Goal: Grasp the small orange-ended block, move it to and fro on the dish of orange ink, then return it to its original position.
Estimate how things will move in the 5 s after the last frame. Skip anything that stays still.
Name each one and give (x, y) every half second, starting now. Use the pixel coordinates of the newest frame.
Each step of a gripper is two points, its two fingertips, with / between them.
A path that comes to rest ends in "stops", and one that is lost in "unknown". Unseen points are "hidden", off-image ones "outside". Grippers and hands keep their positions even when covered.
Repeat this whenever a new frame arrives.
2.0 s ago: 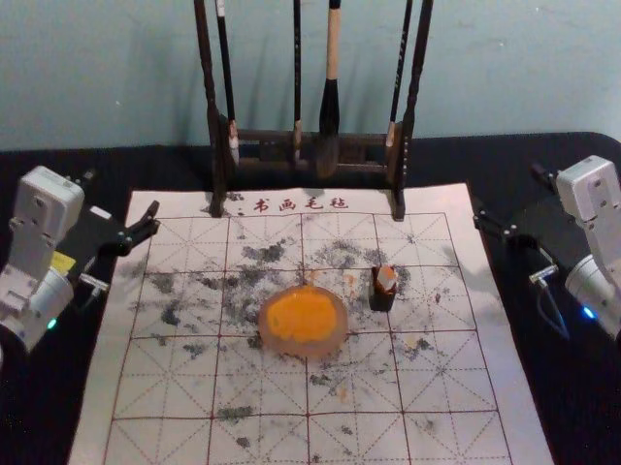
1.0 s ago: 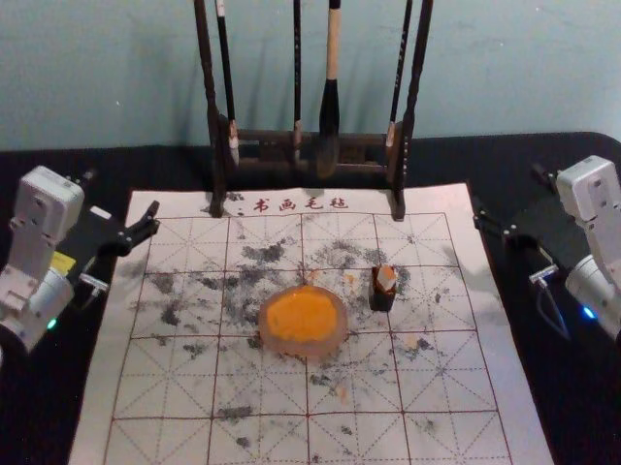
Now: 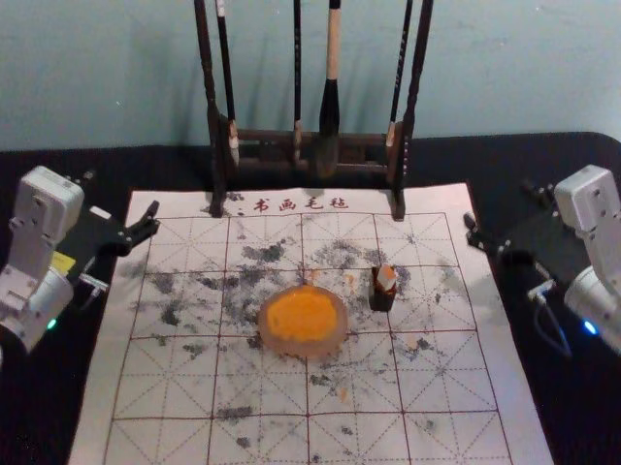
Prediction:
small orange ink stick: (384, 285) (384, 285) (384, 285) (384, 285) (384, 285) (384, 284) (385, 280) (388, 272) (373, 269) (345, 271) (318, 272)
robot's right gripper: (468, 215)/(523, 182) (413, 299)/(458, 259) (368, 300)/(411, 257) (359, 293)/(402, 252) (359, 292)/(403, 251) (363, 286)/(396, 256) (376, 277)/(387, 266) (381, 271)/(386, 265) (403, 219)/(409, 213) (363, 216)/(368, 210) (311, 255)/(314, 249)

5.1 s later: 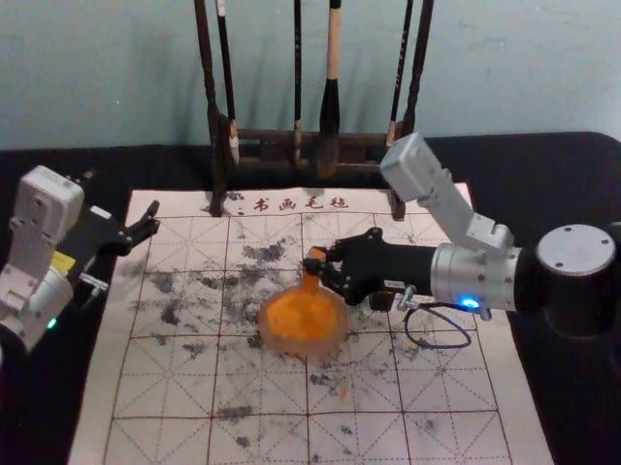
small orange ink stick: (312, 272) (311, 278) (310, 283) (312, 288) (318, 295) (307, 305) (298, 306) (307, 302) (316, 298) (310, 309) (289, 302)
robot's right gripper: (308, 259)/(311, 252) (298, 268)/(301, 261) (296, 272)/(300, 265) (307, 274)/(310, 267) (315, 282)/(318, 275) (300, 295)/(304, 289) (282, 286)/(286, 280) (293, 266)/(297, 260) (314, 275)/(318, 268) (303, 295)/(306, 288) (282, 289)/(286, 282)

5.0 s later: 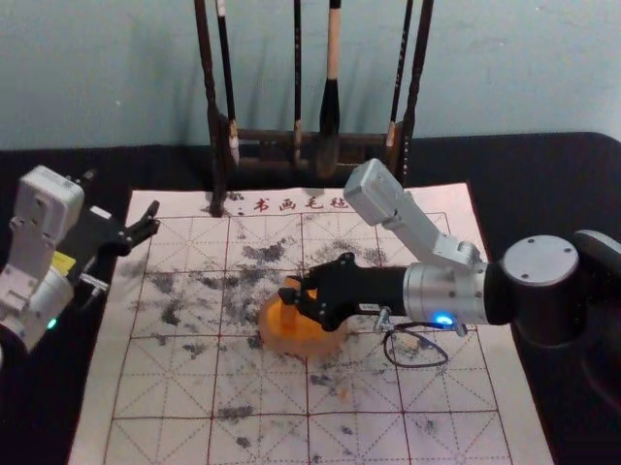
small orange ink stick: (289, 302) (296, 286) (315, 283) (320, 296) (304, 307) (292, 299) (296, 286) (317, 272) (341, 256) (366, 241) (393, 255)
robot's right gripper: (282, 289)/(286, 282) (287, 270)/(291, 264) (311, 269)/(315, 263) (316, 284)/(320, 277) (297, 295)/(301, 288) (283, 287)/(287, 280) (291, 273)/(295, 267) (305, 270)/(308, 264) (309, 254)/(313, 248) (353, 224)/(358, 219) (397, 246)/(402, 241)

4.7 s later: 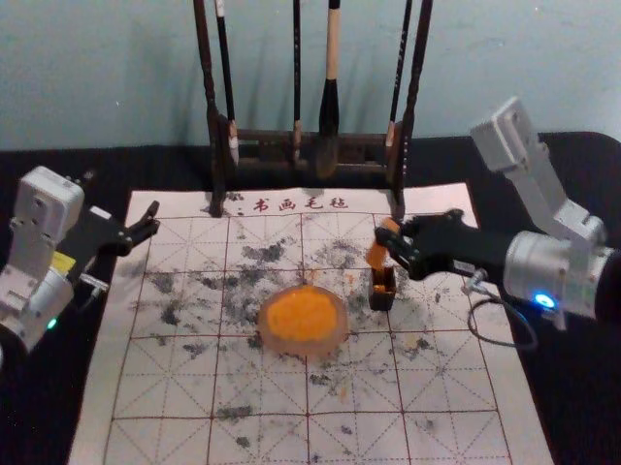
small orange ink stick: (382, 243) (400, 264) (394, 261) (389, 263) (386, 270) stops
robot's right gripper: (380, 229)/(386, 224) (397, 249)/(403, 244) (393, 247)/(399, 243) (385, 249)/(391, 245) (383, 256)/(389, 252) (379, 264)/(384, 259) (379, 264)/(385, 259) (368, 270)/(391, 251) (361, 257)/(405, 221) (431, 195)/(491, 166) (439, 228)/(497, 202)

